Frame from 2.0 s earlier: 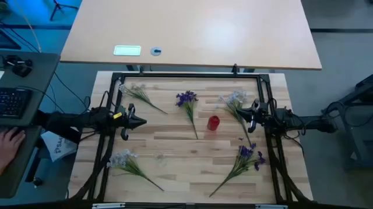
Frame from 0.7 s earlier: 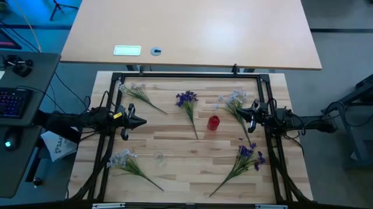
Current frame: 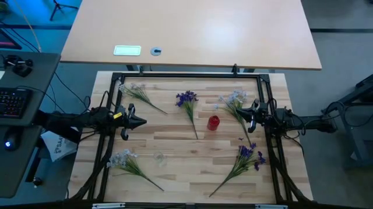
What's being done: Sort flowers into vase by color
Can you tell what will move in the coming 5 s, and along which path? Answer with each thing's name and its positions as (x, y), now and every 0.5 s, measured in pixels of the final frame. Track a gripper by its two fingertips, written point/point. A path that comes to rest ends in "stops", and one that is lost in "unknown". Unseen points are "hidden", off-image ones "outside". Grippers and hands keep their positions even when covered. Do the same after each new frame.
pale blue flower bunch: (235, 108) (235, 108) (235, 108) (235, 108) (235, 108) (235, 108) (235, 108) (235, 108) (232, 103) (223, 83) (223, 82)
robot's right gripper: (236, 110)/(236, 110) (236, 110)/(236, 110) (236, 110)/(236, 110) (250, 95)/(250, 95) (230, 92)/(230, 92) (240, 119)/(245, 117) (237, 116)/(245, 112) (236, 118)/(243, 113) (235, 108)/(236, 108) (222, 93)/(222, 93) (220, 90)/(220, 89)

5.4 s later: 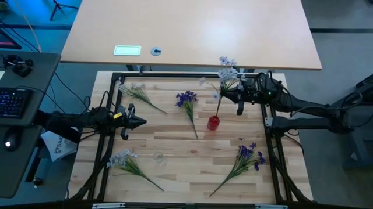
pale blue flower bunch: (224, 81) (223, 81) (222, 90) (223, 97) stops
robot's left gripper: (147, 122)/(147, 122) (147, 122)/(147, 122) (147, 122)/(147, 122) (147, 122)/(147, 122) (147, 122)/(147, 122) (143, 117)/(143, 117) (135, 107)/(135, 107) (154, 136)/(154, 136) (148, 184)/(148, 184) (138, 176)/(137, 179) (140, 167)/(136, 176)
robot's right gripper: (220, 92)/(220, 92) (219, 95)/(219, 95) (222, 104)/(223, 97) (237, 111)/(238, 100) (241, 126)/(244, 120) (236, 139)/(237, 137) (259, 160)/(263, 157) (261, 159)/(262, 153) (255, 157)/(253, 148) (240, 156)/(238, 150) (225, 163)/(225, 157)

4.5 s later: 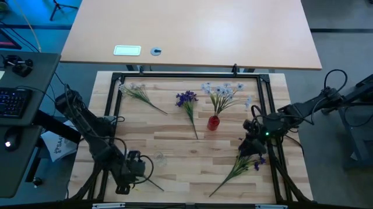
dense pale blue flower bunch: (129, 166) (129, 166) (129, 166) (121, 172) (113, 176) (138, 153) (152, 145) (156, 145) (156, 145) (153, 134) (173, 134)
robot's left gripper: (138, 176)/(137, 179) (140, 167)/(136, 176) (140, 168)/(135, 177) (138, 168)/(137, 174) (126, 177)/(126, 177) (153, 137)/(153, 137) (166, 129)/(166, 129) (169, 131)/(169, 131) (169, 130)/(169, 130) (159, 108)/(159, 109) (146, 94)/(146, 96)
robot's right gripper: (240, 156)/(238, 150) (225, 163)/(225, 157) (223, 164)/(223, 157) (224, 165)/(223, 158) (218, 151)/(212, 145) (198, 141)/(194, 125) (181, 128)/(180, 112) (175, 126)/(173, 115) (171, 123)/(171, 121) (177, 122)/(177, 121) (208, 126)/(208, 126)

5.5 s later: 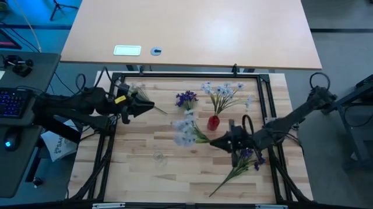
dense pale blue flower bunch: (193, 134) (200, 122) (207, 111) (200, 111) (190, 115) (187, 115) (189, 116) (191, 117) (192, 119) (192, 119) (197, 117)
robot's left gripper: (155, 103)/(154, 106) (160, 106)/(159, 109) (189, 131)/(188, 136) (195, 122)/(194, 131) (196, 117)/(195, 129) (198, 122)/(196, 133) (197, 124)/(197, 125) (196, 128)/(196, 128) (198, 129)/(198, 129) (198, 129)/(198, 129) (196, 127)/(195, 132)
robot's right gripper: (209, 142)/(209, 142) (211, 121)/(211, 121) (209, 122)/(209, 122) (201, 128)/(201, 128) (197, 130)/(197, 129) (194, 131)/(194, 131) (192, 140)/(192, 132) (192, 136)/(193, 127) (189, 136)/(190, 131) (190, 134)/(190, 133) (192, 134)/(192, 134)

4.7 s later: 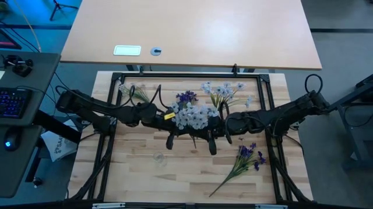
dense pale blue flower bunch: (192, 120) (201, 116) (224, 123) (226, 117) (226, 106) (226, 105) (226, 105) (227, 107) stops
robot's left gripper: (198, 128)/(198, 129) (191, 125)/(189, 134) (176, 119)/(176, 127) (176, 116)/(176, 122) (175, 118)/(175, 125) (175, 118)/(175, 125) (175, 118)/(175, 125) (175, 118)/(175, 125) (175, 118)/(175, 125) (175, 115)/(175, 122) (175, 116)/(175, 121)
robot's right gripper: (190, 134)/(190, 134) (199, 128)/(199, 128) (219, 136)/(219, 136) (213, 117)/(213, 117) (215, 108)/(215, 108) (216, 110)/(216, 110) (216, 112)/(216, 110) (219, 114)/(222, 109) (228, 115)/(232, 106) (247, 113)/(249, 104) (249, 143)/(250, 136)

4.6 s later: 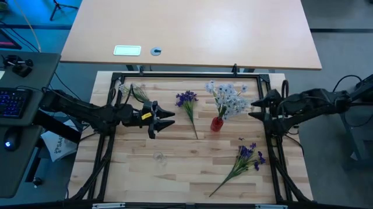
sparse white flower bunch: (139, 96) (139, 96) (139, 96) (139, 96) (139, 96) (139, 96) (139, 96) (139, 96) (136, 101) (137, 103) (147, 114)
robot's left gripper: (175, 115)/(175, 122) (175, 116)/(175, 121) (175, 116)/(175, 121) (176, 117)/(176, 122) (156, 111)/(161, 117) (149, 109)/(154, 114) (149, 104)/(148, 111) (151, 100)/(148, 106) (148, 107)/(148, 108) (154, 96)/(154, 96) (160, 102)/(160, 102)
robot's right gripper: (248, 115)/(250, 106) (250, 149)/(251, 143) (250, 169)/(250, 163) (244, 196)/(245, 191) (231, 194)/(232, 190) (219, 183)/(220, 178) (213, 177)/(214, 173) (211, 172)/(213, 169) (211, 177)/(211, 173) (213, 182)/(208, 176) (197, 143)/(194, 128)

